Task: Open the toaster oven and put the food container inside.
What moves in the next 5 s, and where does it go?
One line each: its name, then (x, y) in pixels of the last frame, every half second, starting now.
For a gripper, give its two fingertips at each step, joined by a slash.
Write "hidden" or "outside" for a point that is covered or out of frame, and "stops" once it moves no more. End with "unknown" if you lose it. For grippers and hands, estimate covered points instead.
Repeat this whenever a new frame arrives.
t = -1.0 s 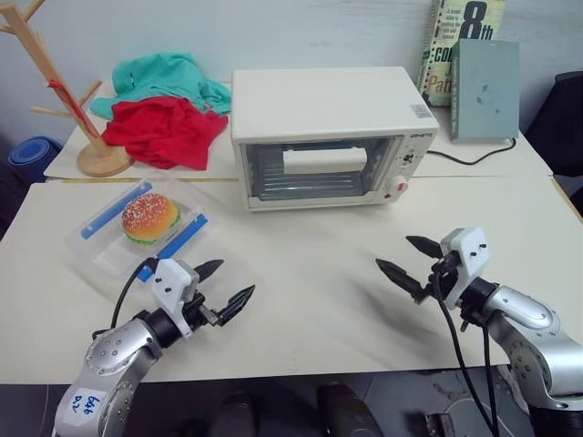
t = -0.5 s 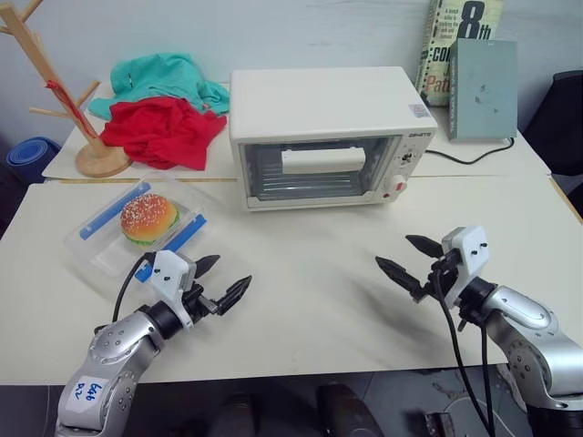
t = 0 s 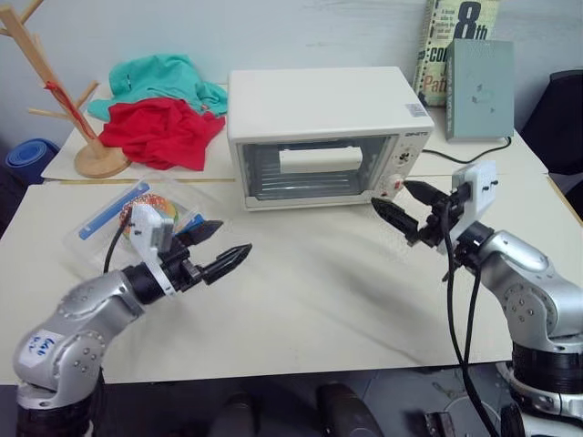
glass toaster oven door with white handle: (317, 172) (317, 172) (317, 192) (318, 203) (323, 229) (319, 235) stops
clear food container with blue clips: (138, 229) (138, 229) (134, 229) (136, 229) (146, 224) (145, 223) (145, 222) (149, 219) (143, 218) (174, 230) (257, 242)
toy sesame hamburger: (149, 218) (149, 218) (145, 220) (147, 219) (157, 214) (156, 213) (156, 212) (161, 207) (157, 208) (187, 220) (264, 241)
left gripper: (223, 222)/(252, 245) (212, 174)/(241, 214) (203, 137)/(229, 166) (271, 186)/(275, 190) (276, 232)/(280, 236) (257, 241)/(267, 250) (175, 230)/(189, 245) (90, 234)/(93, 240) (101, 238)/(105, 241) (138, 232)/(142, 235) (217, 214)/(220, 217)
right gripper: (403, 182)/(371, 198) (364, 159)/(332, 178) (355, 204)/(323, 229) (359, 210)/(327, 236) (404, 253)/(382, 293) (396, 203)/(374, 246) (366, 201)/(354, 243) (351, 197)/(342, 240) (356, 194)/(343, 236) (376, 199)/(358, 238) (413, 209)/(389, 242)

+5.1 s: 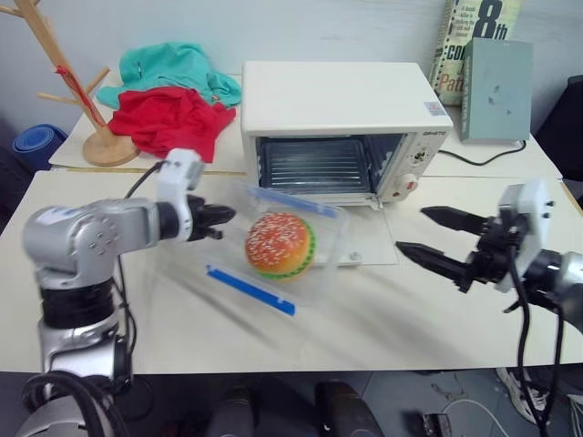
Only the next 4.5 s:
clear food container with blue clips: (273, 244) (299, 244) (307, 242) (314, 238) (321, 221) (326, 201) (325, 178) (322, 165) (319, 160) (316, 159)
toy sesame hamburger: (280, 245) (306, 246) (315, 244) (322, 240) (327, 222) (332, 199) (331, 176) (328, 161) (326, 153) (321, 151)
left gripper: (233, 210)/(236, 214) (250, 213)/(252, 219) (246, 221)/(247, 230) (248, 230)/(249, 241) (279, 247)/(281, 253) (292, 236)/(295, 240) (298, 211)/(301, 215) (273, 197)/(277, 208) (223, 195)/(231, 217) (211, 184)/(219, 225)
right gripper: (420, 210)/(395, 243) (419, 232)/(399, 257) (392, 265)/(382, 278) (370, 287)/(367, 292) (364, 272)/(361, 275) (366, 243)/(364, 245) (356, 212)/(353, 214) (355, 218)/(352, 221) (364, 253)/(362, 255) (371, 255)/(370, 258)

